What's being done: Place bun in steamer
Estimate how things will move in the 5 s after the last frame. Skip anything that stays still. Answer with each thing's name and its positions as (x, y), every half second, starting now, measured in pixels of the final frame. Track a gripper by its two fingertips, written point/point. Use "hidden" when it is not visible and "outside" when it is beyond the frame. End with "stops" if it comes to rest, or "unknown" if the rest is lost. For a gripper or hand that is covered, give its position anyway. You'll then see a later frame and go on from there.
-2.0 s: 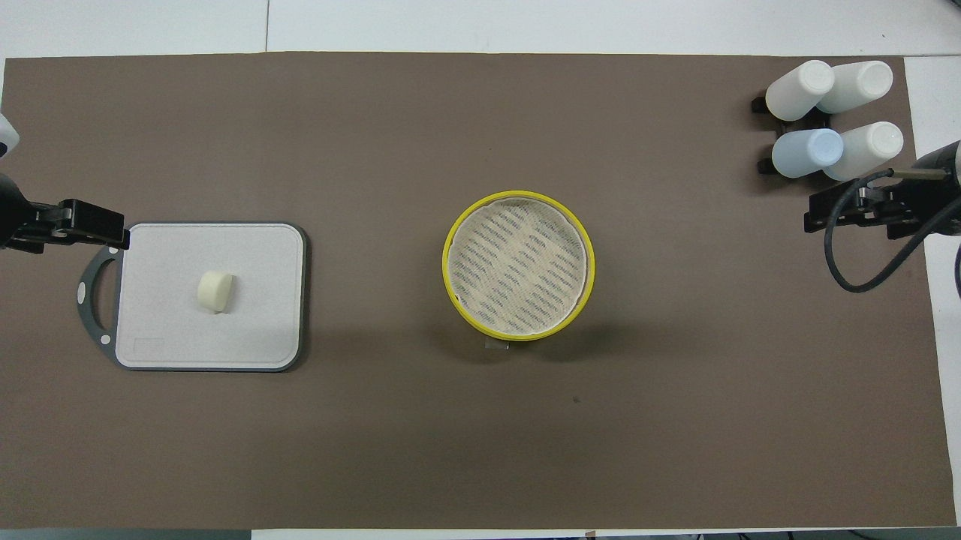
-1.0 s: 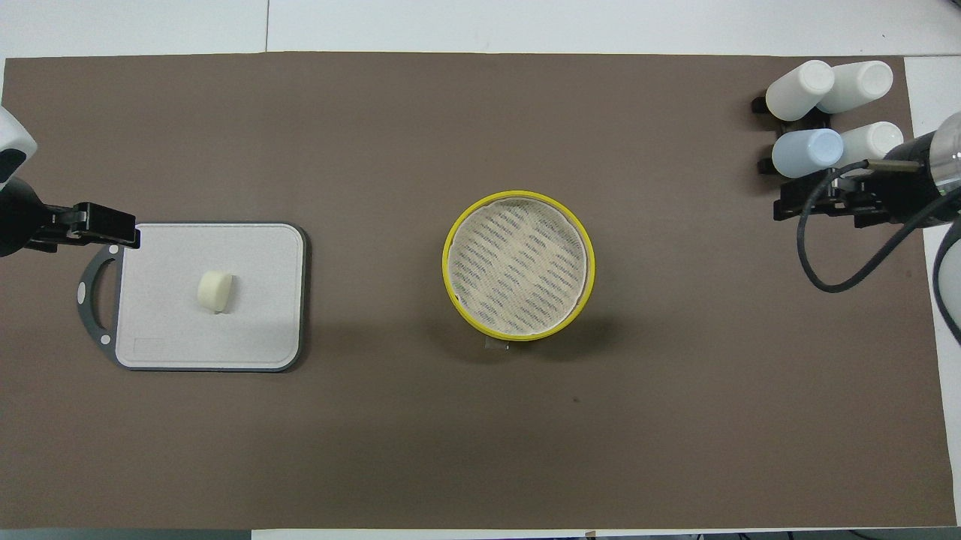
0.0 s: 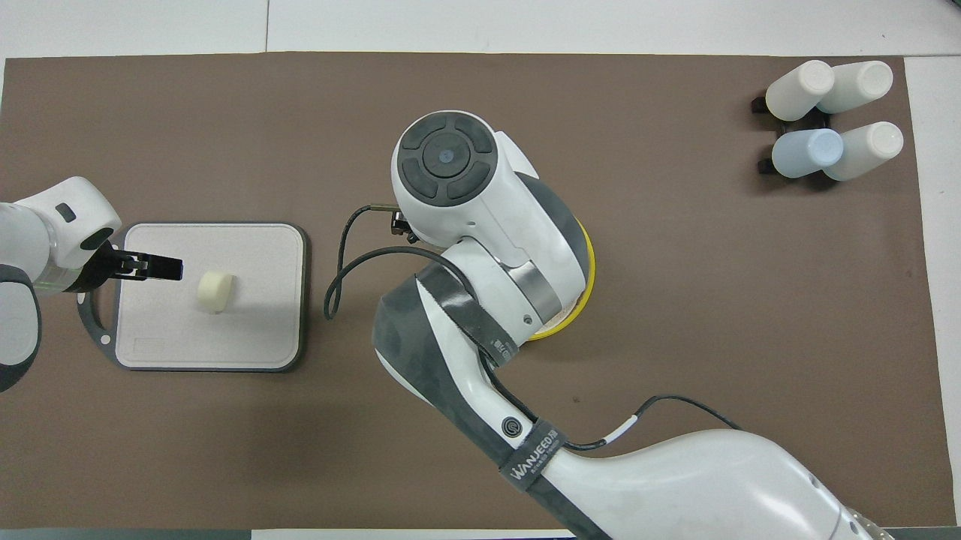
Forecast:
small white bun: (216, 291) (216, 291) (216, 291) (216, 291) (216, 291) (215, 291) (212, 287) (205, 275) (228, 269) (323, 266) (445, 283)
yellow-rimmed woven steamer lid: (518, 266) (518, 266) (518, 266) (518, 266) (518, 266) (519, 266) (520, 266) (527, 264) (551, 255) hidden (779, 185)
robot's left gripper: (174, 268)/(111, 264) (211, 270)/(155, 265) (224, 278)/(171, 272) (234, 280)/(182, 274) (231, 279)/(201, 275) (223, 278)/(210, 276) (220, 273)/(207, 271) (217, 256)/(203, 255) (229, 249)/(214, 248) (330, 241)/(315, 243) (450, 259)/(435, 261)
robot's right gripper: (488, 240)/(425, 232) (480, 247)/(423, 242) (469, 274)/(410, 280) (485, 258)/(430, 264) (475, 267)/(428, 273) (466, 269)/(439, 273) (451, 272)/(445, 273) (454, 271)/(448, 272) (492, 252)/(486, 253) (614, 205)/(609, 206) (681, 195)/(675, 197)

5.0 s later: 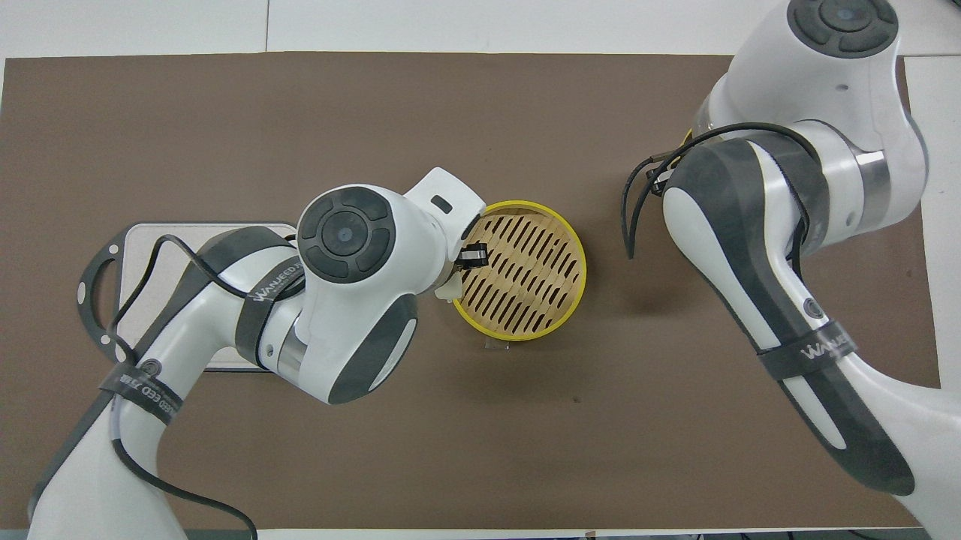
small white bun: (447, 283) hidden hidden hidden (509, 262) (509, 262) hidden hidden hidden hidden hidden
yellow-rimmed woven steamer lid: (779, 185) (792, 183) (796, 183) (794, 185) (793, 186) hidden (601, 246) (564, 247) (531, 241) (523, 244) (523, 253)
robot's left gripper: (452, 259)/(437, 261) (512, 261)/(498, 262) (510, 252)/(494, 253) (524, 252)/(479, 254) (493, 229)/(434, 237) (372, 193)/(306, 204) (189, 185)/(114, 199) (143, 226)/(64, 233) (146, 247)/(69, 253) (141, 244)/(63, 248) (138, 240)/(60, 245)
robot's right gripper: (682, 195)/(676, 197) (702, 200)/(697, 201) (707, 196)/(702, 197) (707, 199)/(702, 200) (706, 199)/(700, 200) (668, 198)/(662, 199) (567, 220)/(561, 220) (472, 250)/(466, 250) (460, 236)/(455, 236) (450, 243)/(445, 243) (453, 252)/(448, 252)

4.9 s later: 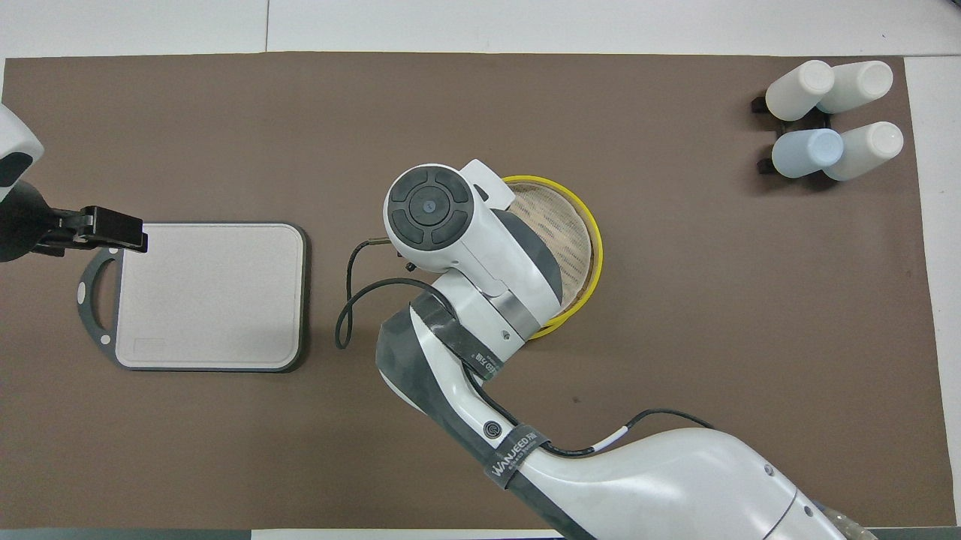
robot's right gripper: (453, 251)/(448, 251) (449, 254)/(444, 254) (445, 260)/(440, 260) (448, 265)/(443, 265) (449, 267)/(444, 267) (450, 267)/(444, 268) (500, 242)/(456, 243) (686, 207)/(613, 206) (853, 219)/(773, 212) (847, 255)/(768, 249) (854, 250)/(781, 238)

